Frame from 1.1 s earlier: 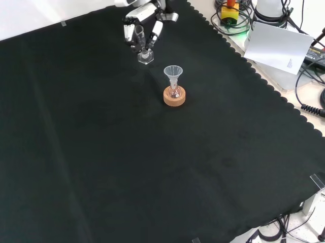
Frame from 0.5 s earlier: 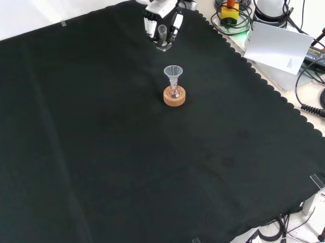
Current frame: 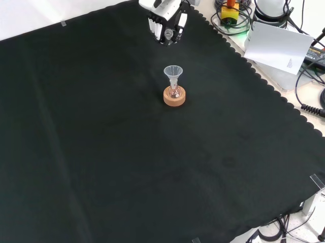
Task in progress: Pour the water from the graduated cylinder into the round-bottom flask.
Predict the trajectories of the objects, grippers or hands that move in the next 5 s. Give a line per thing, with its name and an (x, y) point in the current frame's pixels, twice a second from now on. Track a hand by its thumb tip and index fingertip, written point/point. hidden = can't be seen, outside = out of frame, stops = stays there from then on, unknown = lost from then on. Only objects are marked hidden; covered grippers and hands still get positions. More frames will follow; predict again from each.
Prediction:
clear graduated cylinder: (168, 36) (171, 37) (172, 40) (172, 42) (173, 44) stops
white and black robot hand: (176, 39)/(163, 42) (178, 44)/(165, 47) (179, 47)/(166, 52) (180, 48)/(166, 54) stops

